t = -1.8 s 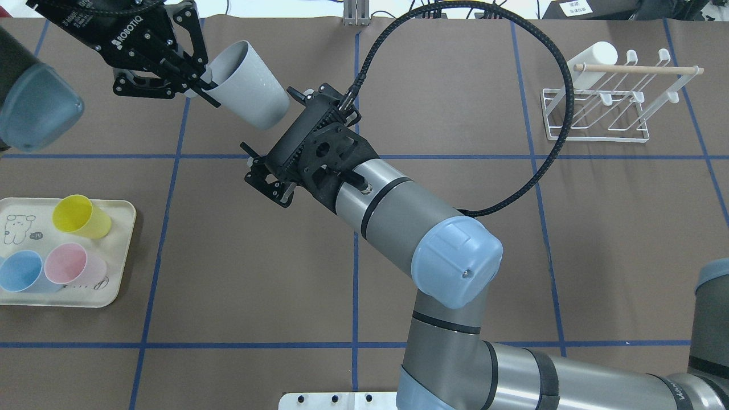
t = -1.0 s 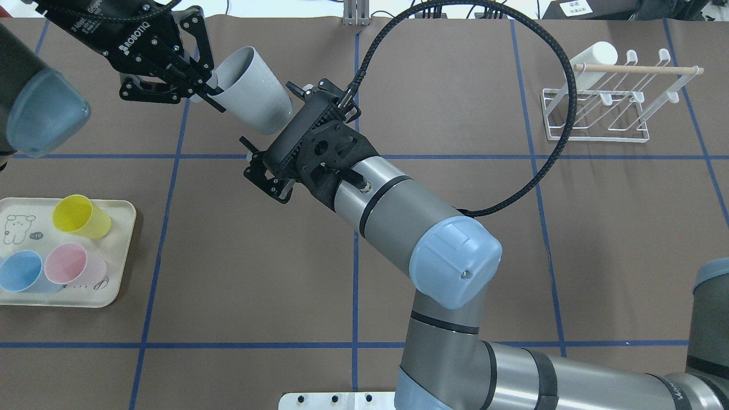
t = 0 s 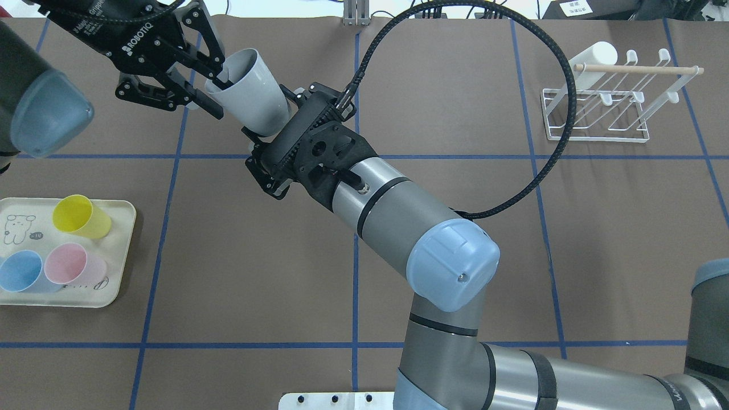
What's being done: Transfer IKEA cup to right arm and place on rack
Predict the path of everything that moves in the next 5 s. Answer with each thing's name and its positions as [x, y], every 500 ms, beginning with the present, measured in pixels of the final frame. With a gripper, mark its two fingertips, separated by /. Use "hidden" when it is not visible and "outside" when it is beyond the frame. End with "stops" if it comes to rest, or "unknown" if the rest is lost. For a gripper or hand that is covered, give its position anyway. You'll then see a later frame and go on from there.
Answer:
light grey cup: [251, 92] [254, 92] [292, 73] [348, 34] [422, 10] hidden hidden hidden [661, 11] [656, 25] [651, 33]
robot's left gripper: [228, 110]/[236, 102] [190, 105]/[236, 60] [160, 69]/[204, 18] [132, 55]/[173, 16] [63, 70]/[104, 55] [3, 88]/[43, 84] outside/[28, 98] outside/[20, 108] stops
robot's right gripper: [248, 130]/[280, 93] [256, 128]/[287, 92] [289, 110]/[319, 75] [351, 76]/[379, 41] [435, 45]/[457, 4] [524, 20]/outside [613, 10]/outside outside outside [706, 9]/outside [690, 22]/[656, 8]

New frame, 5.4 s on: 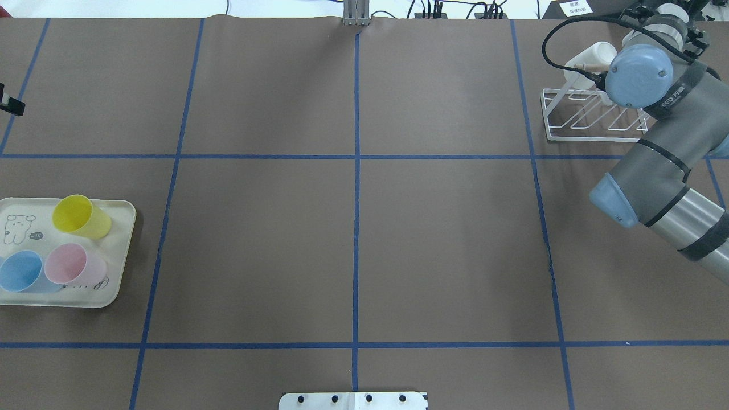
light grey cup: [648, 36] [648, 40] [646, 42] [644, 43] [643, 44] [644, 45] [646, 46] [646, 47] [639, 51] [623, 66] [620, 68]
robot's right gripper: [684, 27]/[651, 12] [683, 29]/[650, 16] [678, 33]/[646, 20] [675, 35]/[643, 22] [675, 37]/[643, 24] [678, 37]/[645, 24] [683, 37]/[650, 24] [681, 38]/[647, 26] [671, 43]/[638, 31] [659, 46]/[626, 34] [659, 46]/[615, 30]

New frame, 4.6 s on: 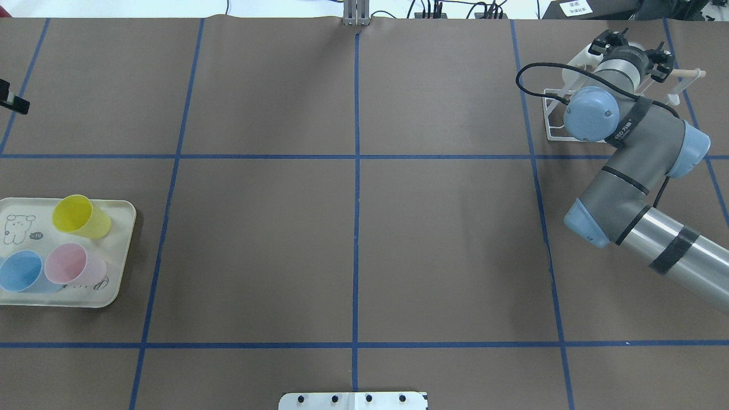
yellow cup: [82, 216] [82, 216] [82, 216] [82, 216] [82, 216] [82, 216] [82, 216] [81, 217] [80, 218] [79, 215] [75, 202]
robot's left gripper: outside/[26, 109] outside/[26, 109] outside/[24, 107] outside/[2, 106] [3, 136]/[50, 142] [14, 182]/[61, 189] [24, 197]/[68, 202] [33, 207]/[73, 211] [50, 214]/[64, 215] [60, 219]/[61, 219] [49, 189]/[50, 189]
robot's right gripper: [658, 46]/[625, 34] [657, 45]/[613, 28] [642, 36]/[609, 6] [584, 70]/[590, 22] [528, 86]/[561, 50] [504, 91]/[545, 68] [494, 96]/[537, 75] [494, 96]/[536, 76] [494, 96]/[536, 76] [491, 96]/[533, 75] [471, 85]/[512, 63]

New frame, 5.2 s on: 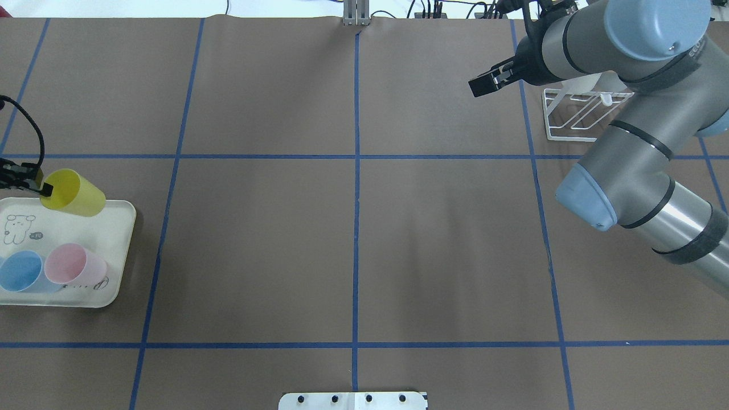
yellow cup: [72, 192] [131, 115] [170, 83] [200, 66] [225, 55] [236, 63] [252, 78] [260, 83] [265, 86] stops
robot's left gripper: [55, 157]/[56, 157] [106, 119]/[107, 118] [158, 81]/[159, 80] [179, 78]/[180, 77] [193, 70]/[195, 69] [206, 81]/[207, 80] [219, 91]/[220, 90] [228, 97]/[229, 96] [233, 100]/[234, 99] stops
robot's right gripper: [449, 76]/[489, 51] [405, 67]/[447, 39] [339, 96]/[376, 57] [294, 109]/[331, 63] [273, 119]/[313, 71] [265, 131]/[304, 80] [264, 132]/[302, 79] [261, 130]/[299, 76] [262, 127]/[300, 74] stops

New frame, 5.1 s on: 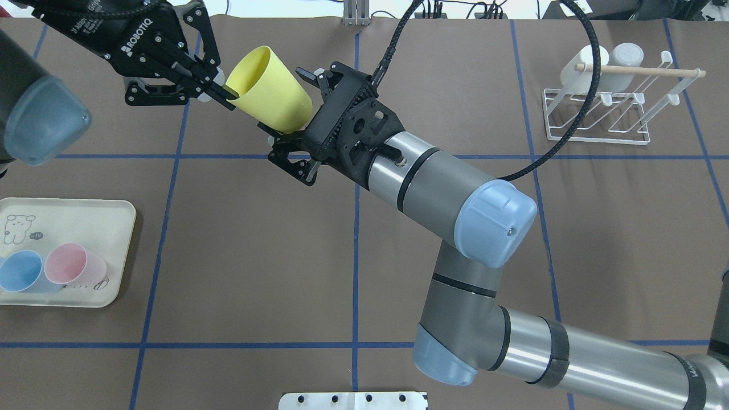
yellow cup: [270, 90] [270, 90] [272, 90] [273, 90] [310, 67] [349, 43] [432, 23] [518, 4] [622, 2] [671, 6] [702, 9]
robot's left gripper: [236, 104]/[237, 103] [237, 103]/[238, 102] [238, 103]/[241, 100] [214, 116]/[254, 70] [194, 101]/[239, 50] [152, 93]/[192, 57] [103, 94]/[146, 76] [74, 90]/[119, 75] [46, 94]/[92, 86] [24, 97]/[70, 92] [23, 100]/[68, 95]
robot's right gripper: [263, 124]/[297, 75] [263, 129]/[295, 82] [265, 124]/[292, 86] [268, 123]/[294, 86] [289, 113]/[315, 78] [347, 84]/[375, 54] [415, 49]/[442, 18] [507, 30]/outside [627, 19]/outside [713, 12]/outside outside

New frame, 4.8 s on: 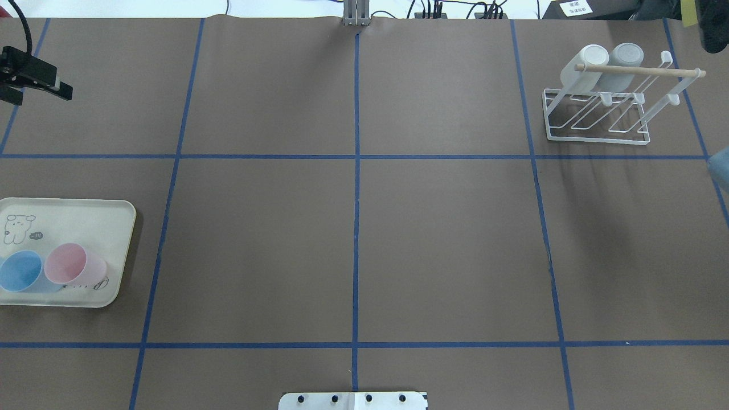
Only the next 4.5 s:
yellow cup: [697, 8] [705, 14] [691, 23] [678, 30] [682, 37] [685, 40] [685, 41] [673, 55] [660, 70] [657, 72]
robot's right gripper: outside outside outside [715, 21]/[690, 1] [718, 28]/[692, 9] [721, 29]/[694, 11] [721, 29]/[693, 12] [723, 31]/[694, 14] [724, 31]/[693, 13] [722, 26]/outside

